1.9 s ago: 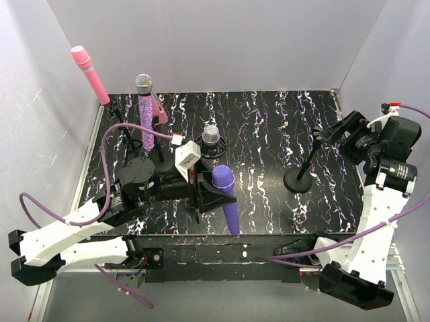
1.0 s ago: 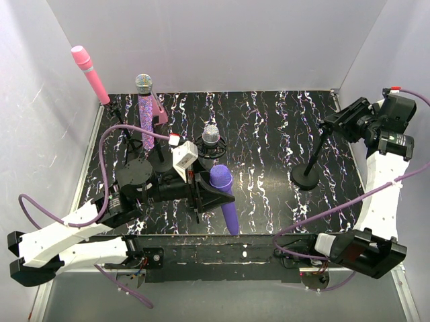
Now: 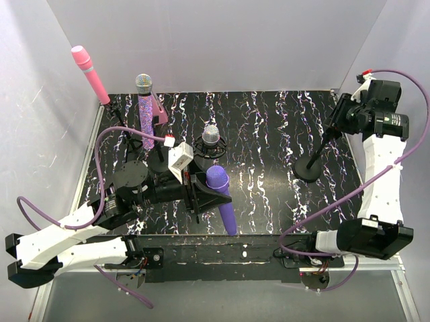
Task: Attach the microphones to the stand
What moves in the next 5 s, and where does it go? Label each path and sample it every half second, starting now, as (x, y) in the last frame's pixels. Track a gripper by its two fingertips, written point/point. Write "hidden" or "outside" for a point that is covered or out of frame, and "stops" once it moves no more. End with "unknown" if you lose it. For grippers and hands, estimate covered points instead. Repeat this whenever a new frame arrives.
black round-base microphone stand: (314, 158) (281, 157) (265, 165) (262, 163) (261, 163) (261, 163) (261, 163) (261, 163) (261, 164) (260, 167) (258, 180)
robot's right gripper: (325, 123)/(333, 125) (297, 125)/(301, 124) (268, 143)/(270, 138) (260, 144)/(266, 126) (277, 140)/(285, 118) (272, 166)/(277, 143) (263, 133)/(270, 113) (260, 136)/(264, 126) (262, 139)/(262, 137) (263, 147)/(263, 144) (258, 158)/(257, 155)

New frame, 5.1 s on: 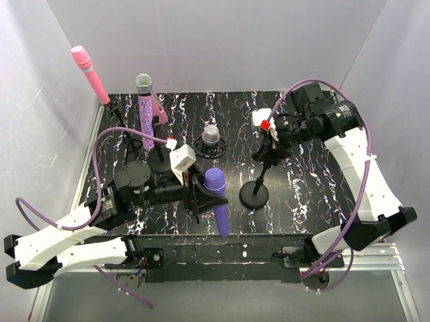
purple microphone: (218, 200) (218, 199) (220, 198) (222, 195) (222, 189) (225, 186) (226, 186) (226, 185) (226, 185) (226, 185) (229, 180)
robot's left gripper: (225, 188)/(228, 198) (225, 188)/(228, 198) (226, 188)/(230, 198) (229, 183)/(233, 194) (230, 178)/(234, 189) stops
robot's right gripper: (257, 159)/(257, 156) (253, 170)/(250, 151) (260, 160)/(259, 135) (268, 172)/(269, 149) (269, 185)/(267, 157) (267, 183)/(265, 156) (268, 183)/(267, 156) (269, 184)/(268, 157) stops

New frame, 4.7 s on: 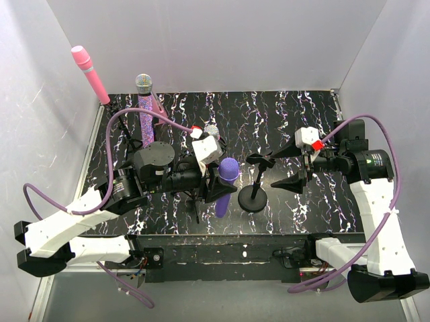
purple microphone: (226, 185) (231, 176) (237, 167) (241, 156) (246, 149) (253, 148) (257, 149) (255, 151) (266, 148) (277, 141) (281, 140)
black round-base microphone stand: (255, 186) (255, 186) (255, 186) (255, 186) (255, 185) (255, 183) (256, 182) (257, 182) (259, 183) (269, 184) (270, 184)
robot's left gripper: (233, 176)/(237, 187) (234, 174)/(238, 185) (242, 158)/(248, 169) (244, 147)/(250, 158) (249, 139)/(255, 149) (257, 139)/(263, 150) (265, 141)/(270, 152) (261, 140)/(268, 152) (246, 130)/(263, 155) (211, 146)/(227, 172) (185, 172)/(202, 191)
robot's right gripper: (270, 184)/(270, 157) (270, 183)/(270, 156) (269, 176)/(269, 150) (268, 167)/(268, 142) (265, 168)/(263, 149) (264, 159)/(263, 152) (265, 163)/(263, 152) (266, 172)/(263, 148) (271, 174)/(270, 150) (281, 176)/(286, 153) (284, 179)/(295, 160)

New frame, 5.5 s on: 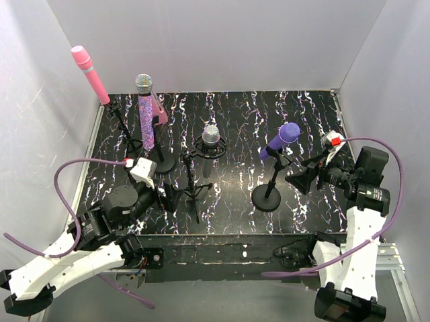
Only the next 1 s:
robot's left gripper: (159, 180)/(183, 188) (149, 178)/(175, 180) (129, 168)/(154, 161)
robot's right gripper: (286, 176)/(300, 162) (287, 173)/(302, 161) (290, 168)/(307, 159)

